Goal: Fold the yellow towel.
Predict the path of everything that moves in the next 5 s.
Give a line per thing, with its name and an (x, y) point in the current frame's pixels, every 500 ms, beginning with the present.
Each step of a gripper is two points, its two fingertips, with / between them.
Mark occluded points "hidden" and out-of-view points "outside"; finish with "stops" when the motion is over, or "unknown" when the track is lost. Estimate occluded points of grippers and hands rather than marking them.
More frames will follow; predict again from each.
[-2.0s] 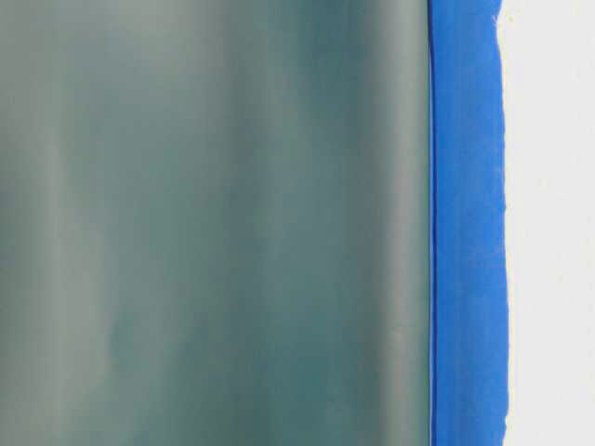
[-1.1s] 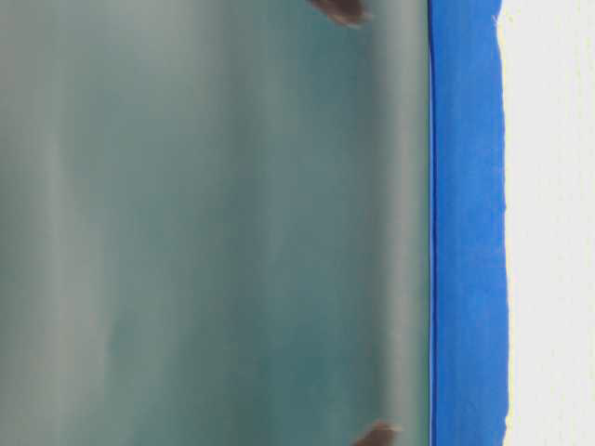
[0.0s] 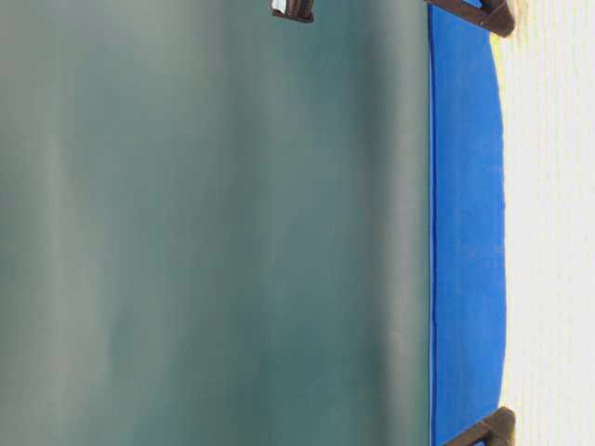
yellow checked towel: (550, 221) (543, 217) (538, 219) (526, 222) (535, 220) (561, 216) (587, 212) stops
left gripper: (513, 415)/(509, 411) (514, 426)/(509, 422) (487, 415)/(481, 410) (457, 413)/(450, 407) outside outside outside outside outside outside outside
right gripper: (507, 34)/(512, 28) (484, 41)/(491, 33) (468, 43)/(475, 35) (451, 28)/(459, 20) outside outside outside outside outside outside outside

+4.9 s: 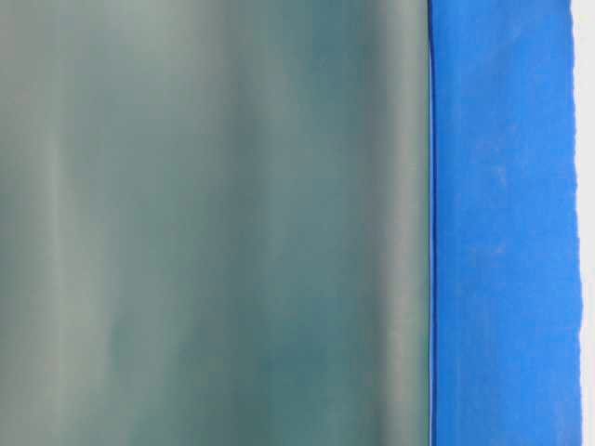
yellow checked towel: (587, 212) (587, 212) (579, 214) (544, 223) (513, 229) (482, 248) (472, 232) (489, 134) (493, 98) (499, 124) (510, 167)
left gripper: outside outside outside outside outside outside (405, 322)/(394, 311) (439, 119)/(425, 108) (460, 38)/(445, 26) (486, 80)/(471, 67) (511, 159)/(496, 145)
right gripper: outside outside outside outside outside (389, 61)/(396, 53) (353, 131)/(359, 125) (342, 151)/(348, 145) (344, 152)/(350, 146) (351, 169)/(356, 163) (359, 197)/(365, 191)

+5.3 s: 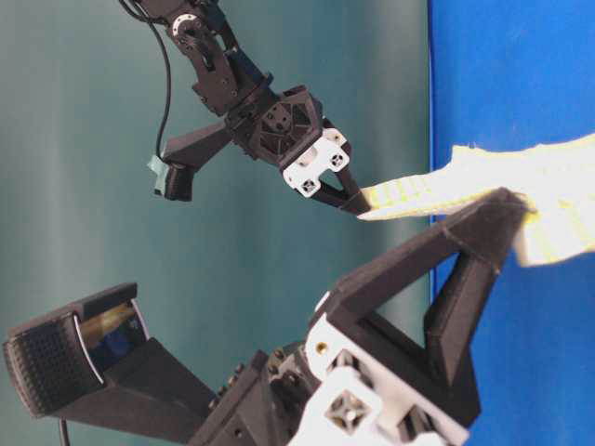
yellow checked towel: (516, 193) (525, 213) (534, 232) (537, 241) (537, 241) (537, 241) (537, 241) (533, 240) (526, 240) (519, 240) (515, 240)
left gripper: (527, 207)/(511, 193) (514, 226)/(491, 212) (500, 245)/(470, 232) (452, 284)/(433, 274) (409, 301)/(402, 295) (422, 292)/(417, 287) (460, 283)/(456, 278) (468, 279)/(464, 274) (452, 279)/(448, 273) (439, 281)/(434, 275) (443, 294)/(437, 288)
right gripper: (364, 215)/(370, 208) (366, 215)/(371, 209) (367, 215)/(372, 209) (368, 178)/(374, 171) (380, 156)/(387, 149) (414, 166)/(420, 160) (457, 178)/(462, 172) (466, 184)/(471, 177) (449, 185)/(455, 179) (435, 185)/(441, 179) (440, 182)/(447, 174)

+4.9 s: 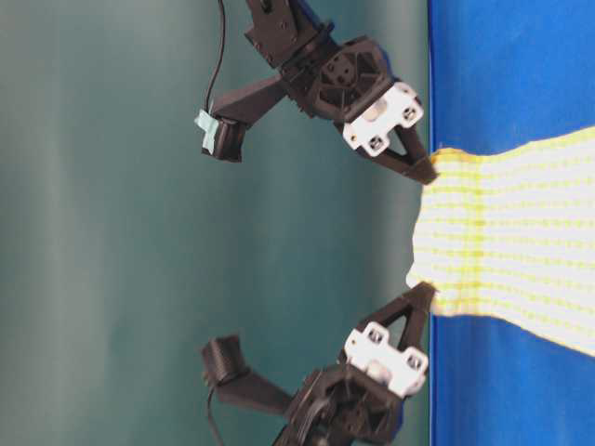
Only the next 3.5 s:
yellow checked towel: (511, 240) (533, 240) (549, 241) (564, 242) stops
left gripper: (434, 290)/(429, 283) (482, 314)/(474, 307) (534, 341)/(526, 334) (585, 369)/(578, 361) (593, 378)/(593, 362) (591, 396)/(590, 363) (470, 433)/(459, 420) outside
right gripper: (430, 183)/(437, 176) (483, 175)/(492, 166) (529, 165)/(538, 155) (575, 155)/(585, 143) (592, 146)/(593, 137) (582, 146)/(590, 118) (405, 119)/(446, 79) outside

